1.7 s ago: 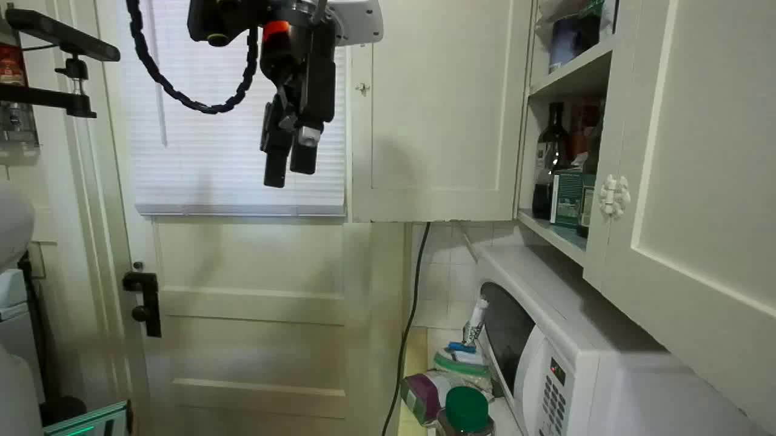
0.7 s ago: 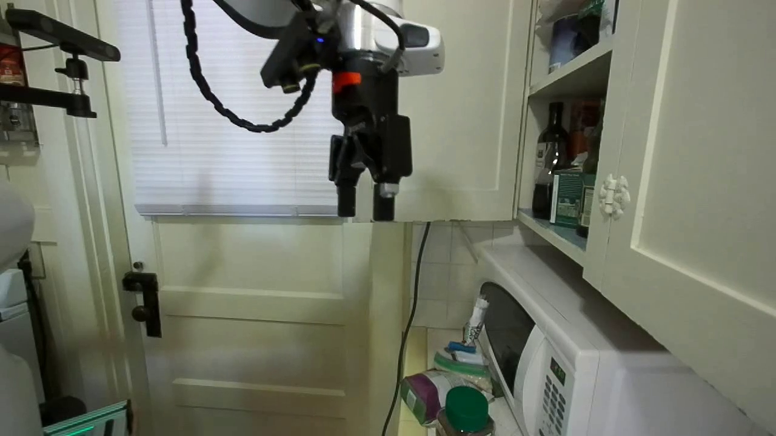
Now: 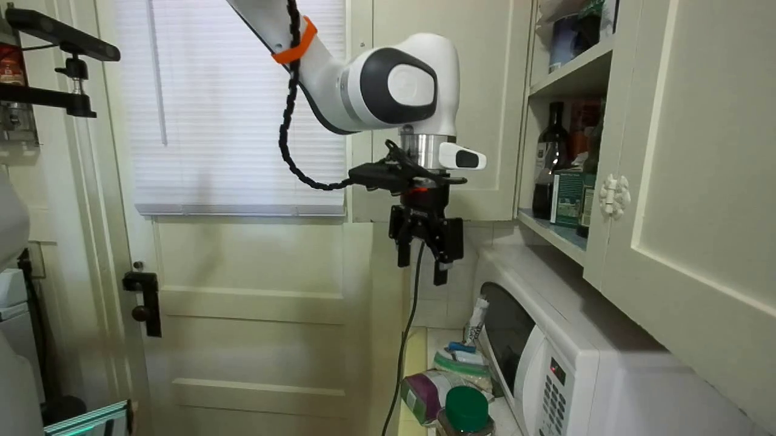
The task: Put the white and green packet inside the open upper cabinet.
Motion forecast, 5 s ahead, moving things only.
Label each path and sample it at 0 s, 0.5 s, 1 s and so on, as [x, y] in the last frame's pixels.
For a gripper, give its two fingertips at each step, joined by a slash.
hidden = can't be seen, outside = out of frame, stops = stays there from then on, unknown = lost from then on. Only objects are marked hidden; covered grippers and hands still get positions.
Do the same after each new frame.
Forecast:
white and green packet: [463, 356] [463, 356] [463, 356] [463, 356] [463, 356] [463, 356] [463, 356] [462, 358] [461, 359] [457, 351] [446, 324]
gripper: [439, 284]/[404, 268] [448, 294]/[415, 278] [454, 294]/[423, 278] [465, 315]/[438, 293] [465, 317]/[439, 294] [462, 329]/[440, 303] [468, 347]/[450, 319] [469, 355]/[454, 328] [461, 357]/[455, 345] [454, 352]/[451, 348] [435, 332]/[433, 328]

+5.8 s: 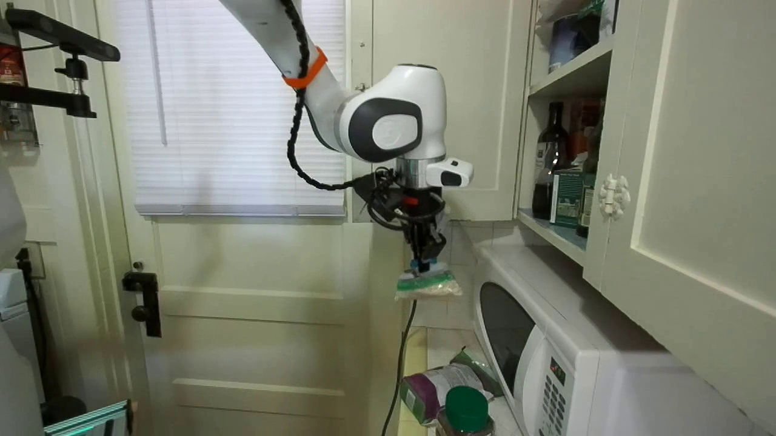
white and green packet: [429, 281] [440, 201] [452, 126] [467, 74] [478, 54] hidden hidden hidden hidden hidden hidden
gripper: [423, 271]/[420, 268] [433, 196]/[429, 194] [444, 105]/[439, 106] [451, 72]/[446, 74] [480, 4]/[474, 7] outside outside outside outside outside outside

